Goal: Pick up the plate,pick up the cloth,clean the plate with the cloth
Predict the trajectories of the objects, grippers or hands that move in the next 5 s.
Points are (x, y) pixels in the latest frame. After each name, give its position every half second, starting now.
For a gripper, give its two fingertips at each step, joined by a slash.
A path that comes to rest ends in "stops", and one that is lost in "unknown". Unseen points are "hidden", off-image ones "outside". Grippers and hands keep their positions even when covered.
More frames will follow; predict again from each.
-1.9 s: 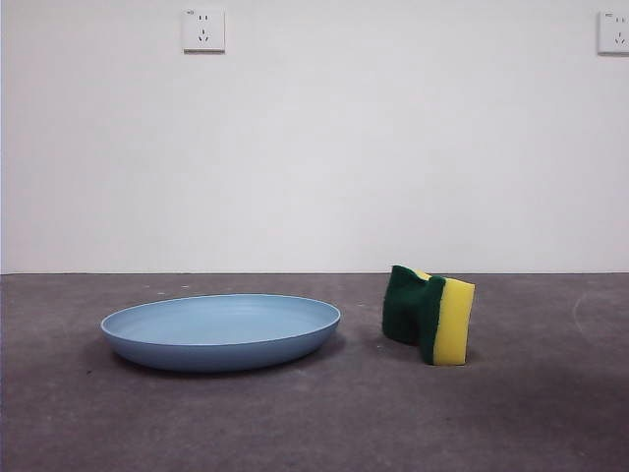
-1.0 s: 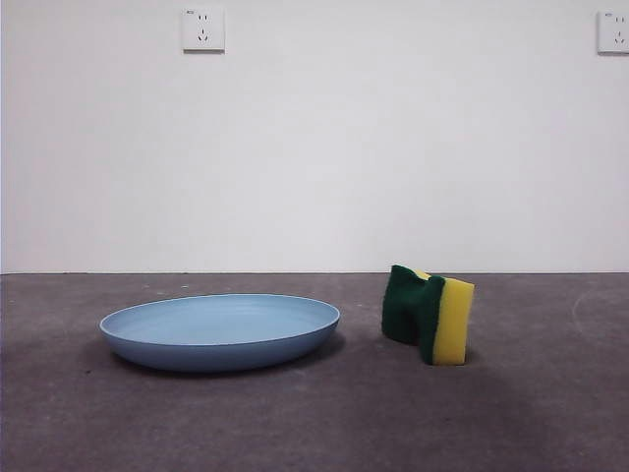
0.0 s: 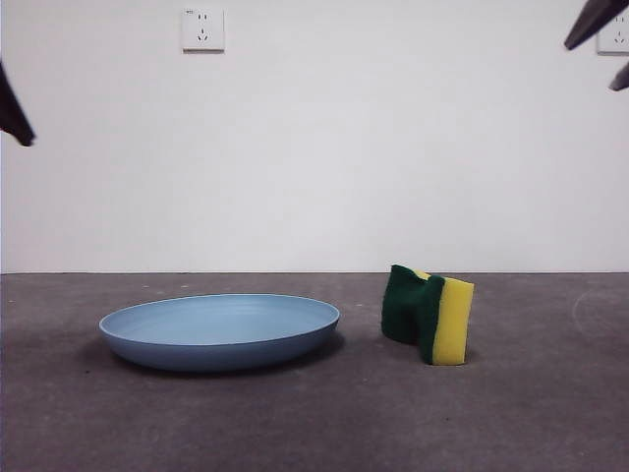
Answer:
blue plate: (220, 331) (220, 331) (220, 331) (220, 331) (220, 331) (200, 229) (142, 87) (119, 60) (119, 61) (120, 66) (170, 166)
yellow and green sponge: (428, 315) (428, 315) (428, 315) (428, 315) (428, 315) (428, 315) (428, 315) (472, 326) (473, 326) (471, 322) (425, 192)
left gripper: (27, 145)/(33, 138) (62, 225)/(102, 204) (91, 302)/(152, 278) (104, 330)/(162, 307) (120, 334)/(142, 326) (106, 217)/(117, 214) (46, 63)/(55, 61) (5, 30)/(14, 28) (5, 30)/(14, 28) (8, 36)/(17, 33) (75, 141)/(85, 138)
right gripper: (567, 47)/(611, 88) (553, 38)/(610, 93) (543, 32)/(609, 96) (543, 32)/(609, 96) (526, 31)/(589, 97) (400, 118)/(462, 178) (335, 220)/(401, 254) (395, 293)/(464, 294) (434, 302)/(486, 295) (453, 333)/(478, 316) (410, 211)/(429, 191)

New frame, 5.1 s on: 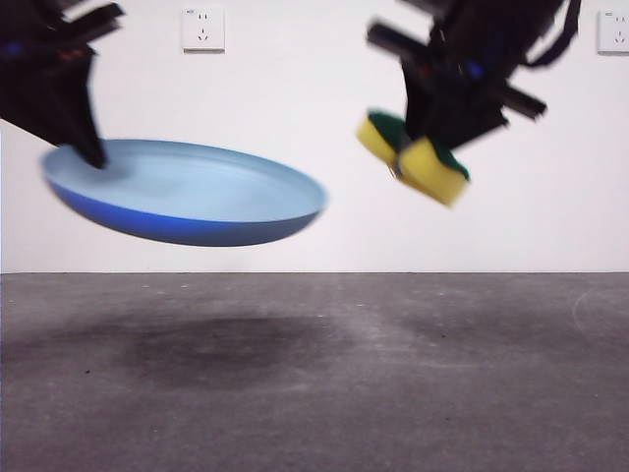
blue plate: (184, 192) (314, 184) (312, 179) (333, 161) (331, 171) (321, 180) (249, 268) (214, 327) stops
yellow and green sponge: (413, 157) (306, 162) (398, 163) (336, 135) (393, 185) (355, 108) (390, 13) (508, 21) (445, 163) (449, 300) (434, 321)
left gripper: (92, 168)/(102, 165) (207, 152)/(218, 149) (200, 154)/(211, 152) (221, 141)/(231, 139) (218, 142)/(229, 140) (207, 159)/(218, 157) (156, 227)/(171, 228) (117, 272)/(151, 273) (115, 142)/(175, 131) (73, 38)/(136, 10) (69, 42)/(132, 15)
right gripper: (397, 177)/(417, 157) (289, 184)/(311, 167) (386, 185)/(402, 165) (321, 152)/(342, 134) (381, 209)/(400, 187) (337, 119)/(357, 103) (334, 20)/(356, 4) outside (431, 181)/(450, 162) (424, 311)/(459, 297) (394, 305)/(486, 310)

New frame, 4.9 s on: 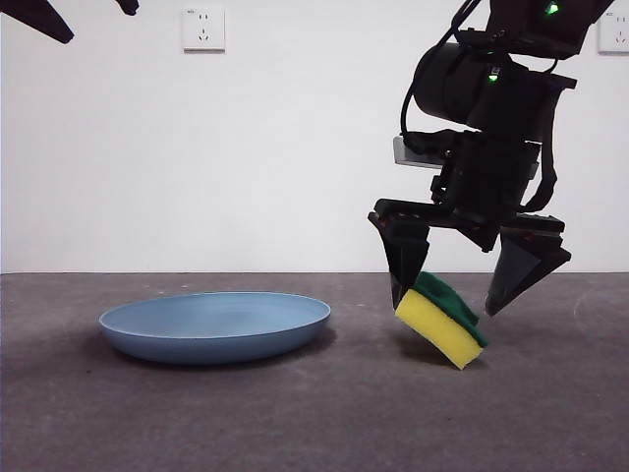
yellow and green sponge: (441, 320) (414, 326) stops
left gripper: (69, 41)/(133, 15) (68, 41)/(127, 17) (71, 36)/(105, 28) outside outside outside outside outside outside outside outside
right gripper: (397, 310)/(489, 315) (390, 271)/(471, 276) (409, 185)/(452, 192) outside (558, 0)/(567, 5) (560, 2)/(566, 9) stops

